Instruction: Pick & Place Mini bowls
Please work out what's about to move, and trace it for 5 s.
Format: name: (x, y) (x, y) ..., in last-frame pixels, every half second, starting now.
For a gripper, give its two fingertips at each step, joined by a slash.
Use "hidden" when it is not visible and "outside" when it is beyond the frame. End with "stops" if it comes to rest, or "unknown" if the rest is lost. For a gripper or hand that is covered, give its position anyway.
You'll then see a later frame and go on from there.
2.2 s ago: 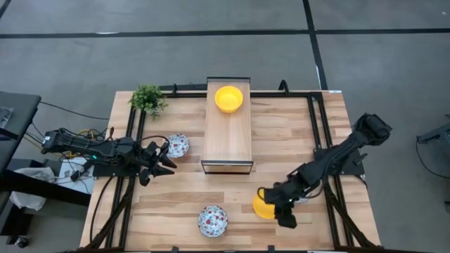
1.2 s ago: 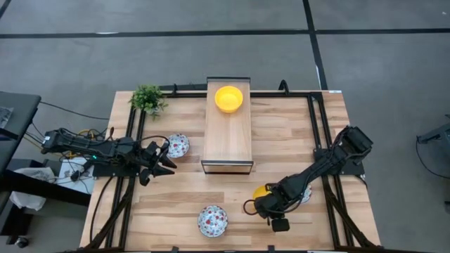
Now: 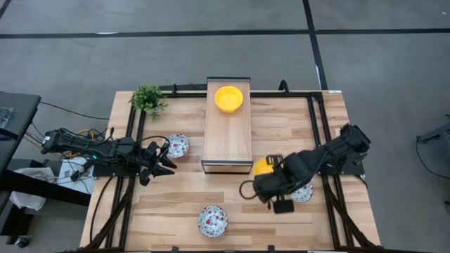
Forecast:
yellow bowl: (266, 171) (245, 131) (230, 85) (227, 82) (227, 94) (228, 96) stops
robot's right gripper: (272, 188)/(272, 188) (253, 143)/(253, 143) (236, 102)/(236, 102) (231, 96)/(231, 96) (233, 105)/(233, 105) (234, 107)/(234, 107) (235, 108)/(235, 108) (233, 109)/(231, 105) (230, 105)/(228, 101) (245, 115)/(244, 111) (256, 137)/(257, 132)

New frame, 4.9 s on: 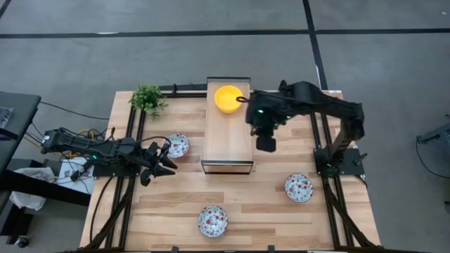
floral patterned bowl: (299, 188) (299, 188) (299, 188) (299, 188) (298, 187) (300, 186) (299, 186) (299, 185) (298, 183) (295, 177) (286, 170)
robot's right gripper: (253, 134)/(254, 129) (261, 156)/(262, 151) (284, 189)/(285, 184) (288, 208)/(291, 202) (288, 208)/(293, 201) (288, 200)/(293, 194) (288, 198)/(292, 193) (291, 195)/(292, 195) (291, 194)/(291, 194) (290, 191)/(290, 191) (284, 186)/(284, 186)

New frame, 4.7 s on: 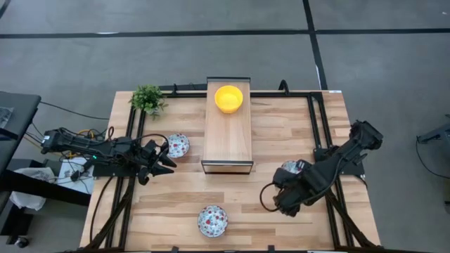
floral patterned bowl: (293, 174) (281, 168) (264, 148) (246, 130) (235, 128) (231, 130) (228, 134) stops
robot's right gripper: (290, 188)/(290, 188) (280, 183)/(280, 183) (266, 162)/(266, 162) (250, 144)/(250, 144) (236, 139)/(236, 139) (232, 145)/(232, 145) (231, 148)/(231, 148) (230, 148)/(230, 148) (229, 147)/(229, 147) (231, 147)/(231, 147) (230, 151)/(230, 149)

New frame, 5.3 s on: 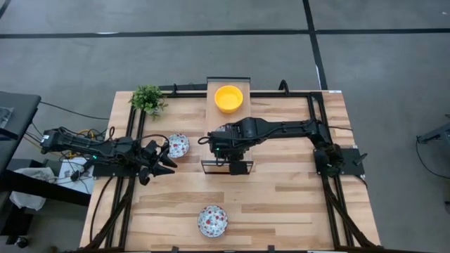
robot's left gripper: (178, 168)/(175, 172) (178, 168)/(175, 172) (177, 168)/(174, 172) (176, 165)/(172, 169) (181, 168)/(179, 172) (176, 166)/(175, 171) (180, 161)/(180, 166) (175, 161)/(175, 165) (176, 158)/(176, 162) (177, 153)/(177, 158) (172, 155)/(172, 160)
robot's right gripper: (230, 155)/(230, 152) (229, 153)/(228, 148) (244, 139)/(244, 137) (251, 141)/(251, 141) (261, 144)/(261, 144) (274, 143)/(274, 143) (285, 148)/(285, 148) (290, 145)/(289, 145) (284, 142)/(284, 142) stops

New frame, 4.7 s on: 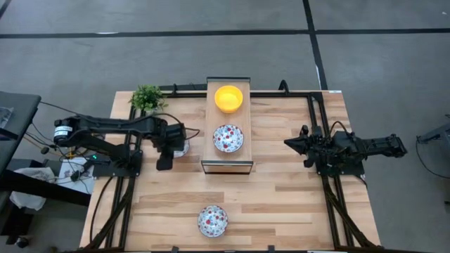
floral patterned bowl: (177, 145) (177, 145) (177, 145) (177, 145) (177, 145) (177, 145) (176, 145) hidden (176, 143) (179, 141) (189, 138)
robot's left gripper: (174, 154)/(173, 159) (172, 154)/(172, 159) (172, 151)/(172, 156) (172, 152)/(172, 157) (172, 153)/(172, 158) (173, 153)/(173, 158) (172, 155)/(172, 160) (173, 155)/(172, 156) (172, 153)/(172, 154) (174, 155)/(174, 155) (189, 150)/(189, 151)

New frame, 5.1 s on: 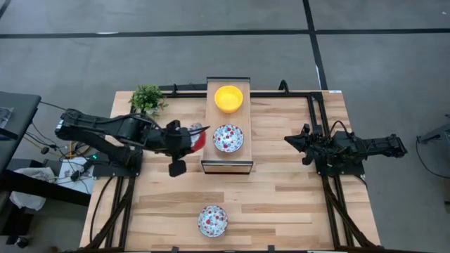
floral patterned bowl: (193, 138) (210, 138) (226, 131) (228, 133) (230, 135) (231, 137) (230, 138) (229, 137) stops
robot's left gripper: (193, 151)/(194, 151) (207, 151)/(207, 151) (220, 145)/(220, 145) stops

